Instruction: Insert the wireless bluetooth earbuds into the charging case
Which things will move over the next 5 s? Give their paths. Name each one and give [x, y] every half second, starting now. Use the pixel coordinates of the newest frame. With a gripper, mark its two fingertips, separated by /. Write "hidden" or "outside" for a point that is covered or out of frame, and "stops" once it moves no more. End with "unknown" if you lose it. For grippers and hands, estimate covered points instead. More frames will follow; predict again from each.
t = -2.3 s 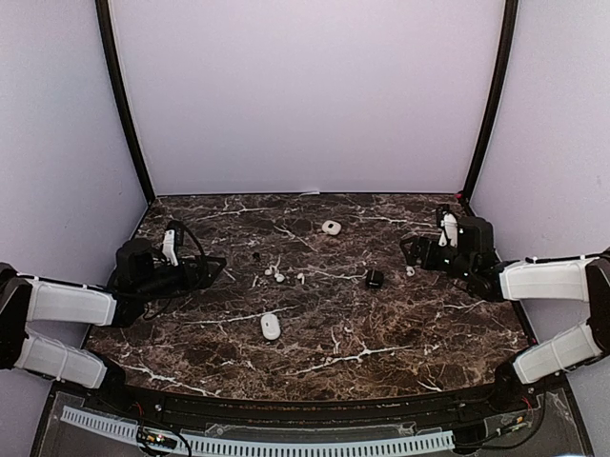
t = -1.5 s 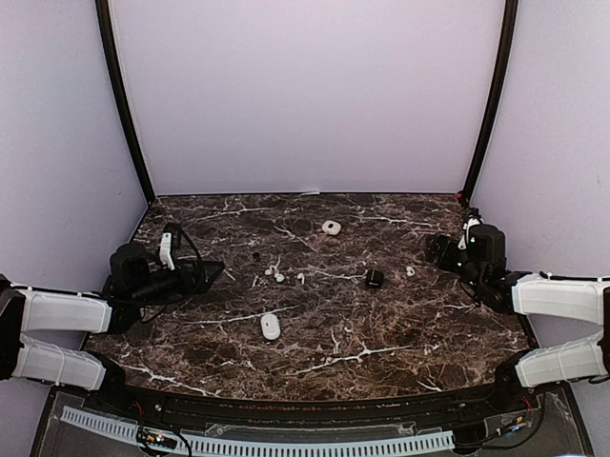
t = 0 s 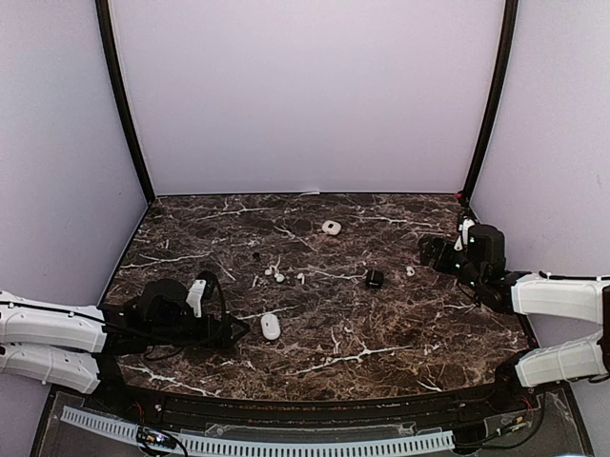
white oval charging case: [271, 327] [271, 327] [272, 326] [277, 326] [280, 328] [283, 327] stops
robot's left gripper: [220, 324]/[247, 327] [243, 324]/[274, 328] [254, 327]/[285, 330] [270, 336]/[298, 339] [258, 326]/[288, 332] [260, 321]/[290, 338] [263, 324]/[292, 344] [268, 321]/[297, 341] [267, 318]/[293, 343] [270, 317]/[288, 337] [272, 322]/[288, 336]
robot's right gripper: [420, 241]/[451, 249] [419, 242]/[450, 250] [419, 242]/[450, 250] [418, 243]/[448, 250] [416, 244]/[446, 251] [416, 245]/[446, 252] [415, 246]/[445, 252] [414, 246]/[444, 252] [414, 246]/[444, 253] [414, 247]/[444, 253] [409, 244]/[438, 248]

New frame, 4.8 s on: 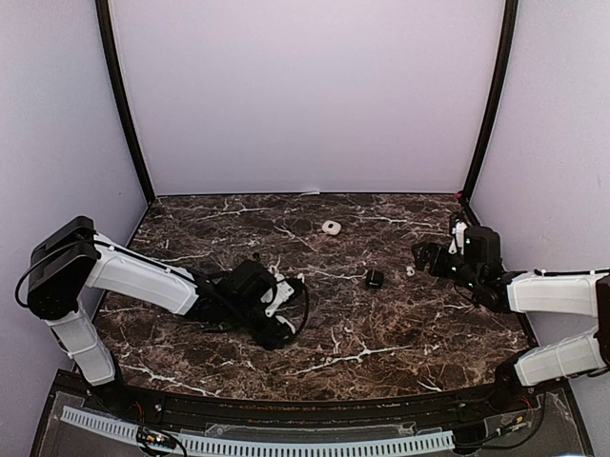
white oval charging case: [285, 326] [288, 322] [292, 312] [298, 312] [305, 317] [307, 321] [308, 323] [318, 329] [323, 313] [329, 310] [322, 314]
robot's left gripper: [274, 319]/[291, 338] [280, 319]/[292, 333] [290, 309]/[296, 322] [299, 311]/[301, 321] [307, 316]/[306, 326] [309, 320]/[307, 330] [309, 319]/[307, 331] [287, 290]/[294, 311] [264, 294]/[269, 322] [264, 293]/[268, 322] [291, 309]/[295, 334]
robot's right gripper: [413, 247]/[443, 253] [404, 235]/[428, 235] [374, 276]/[384, 239] [347, 327]/[344, 276] [325, 338]/[318, 293] [312, 331]/[306, 310] [311, 331]/[307, 319] [322, 338]/[320, 328] [327, 318]/[327, 309] [333, 314]/[335, 307] [324, 317]/[327, 311]

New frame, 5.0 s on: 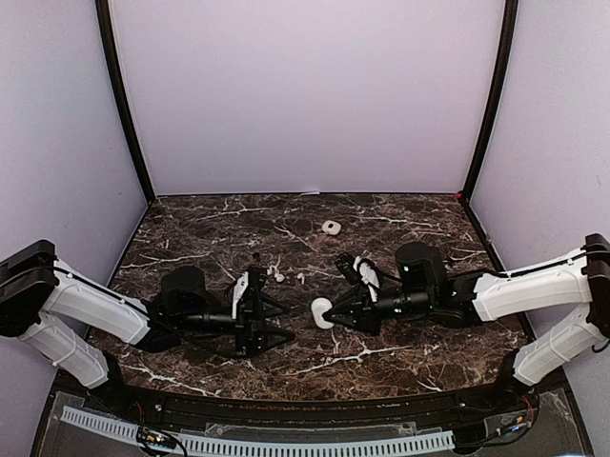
white oval charging case: [322, 313] [319, 319] [310, 324] [303, 328] [300, 332] [299, 332] [300, 333] [299, 333] [274, 313] [239, 281] [228, 280]
robot's left gripper: [289, 309]/[293, 334] [281, 308]/[285, 345] [285, 316]/[286, 351] [293, 321]/[293, 349] [294, 326]/[294, 343] [296, 327]/[296, 337] [295, 329]/[295, 339] [293, 331]/[293, 341] [266, 312]/[266, 320] [230, 277]/[233, 284] [221, 280]/[224, 284]
robot's right gripper: [325, 317]/[327, 311] [322, 322]/[323, 315] [312, 326]/[313, 319] [304, 334]/[304, 326] [303, 336]/[303, 328] [303, 342]/[303, 325] [309, 331]/[312, 310] [318, 323]/[323, 303] [322, 314]/[336, 287] [319, 276]/[336, 264] [307, 272]/[325, 263]

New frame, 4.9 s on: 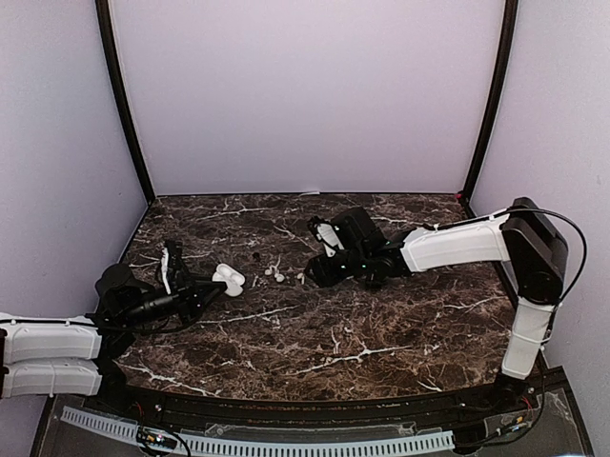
white oval charging case: [228, 280] [227, 278] [227, 277] [227, 279] [233, 288] [235, 299] [235, 295] [227, 283] [222, 280] [222, 280] [226, 289]
white stemmed earbud: [301, 278] [301, 278] [301, 278] hidden hidden hidden hidden [339, 292] [339, 292] [339, 292] hidden
robot's left gripper: [221, 280]/[224, 284] [219, 278]/[221, 283] [219, 278]/[222, 282] [220, 279]/[222, 283] [225, 287]/[227, 293] [229, 299]/[229, 306] [227, 294]/[227, 302] [216, 279]/[219, 285] stops
robot's right gripper: [307, 272]/[325, 263] [315, 279]/[330, 270] [307, 281]/[320, 271] [295, 280]/[304, 271] [298, 280]/[302, 276] [323, 290]/[327, 286] [322, 294]/[338, 282] [284, 288]/[299, 276] [274, 285]/[287, 274] [271, 281]/[279, 273] [295, 294]/[301, 288]

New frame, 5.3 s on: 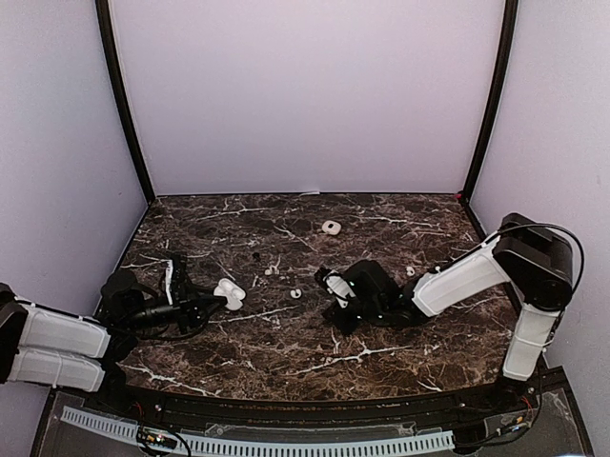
white rounded earbud: [295, 293] [295, 293] hidden hidden hidden hidden [346, 343] [346, 343] hidden hidden hidden
robot's right gripper: [323, 316]/[329, 309] [314, 317]/[324, 308] [286, 295]/[301, 285] [287, 286]/[294, 281] [314, 310]/[319, 306] [338, 331]/[347, 323] [352, 340]/[362, 334] [333, 332]/[344, 326] [325, 345]/[339, 338] [334, 343]/[346, 337] [340, 345]/[350, 341]

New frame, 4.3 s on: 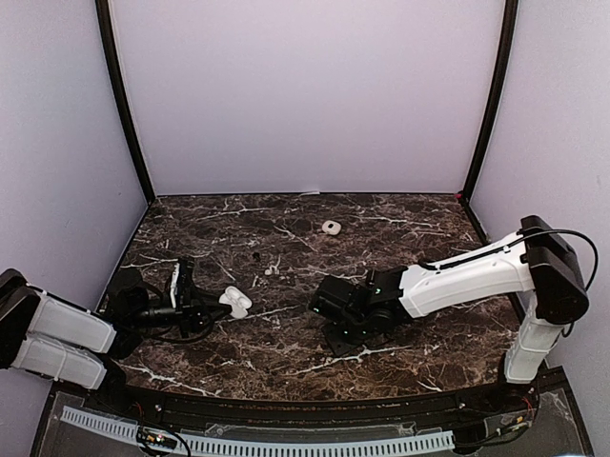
robot's right gripper: [331, 342]/[344, 336] [334, 343]/[346, 337] [343, 346]/[351, 342] [354, 352]/[363, 347] [356, 344]/[368, 341] [373, 341]/[381, 340] [363, 344]/[371, 343] [355, 342]/[361, 341] [358, 340]/[358, 340] [360, 338]/[363, 338] [358, 338]/[364, 337]

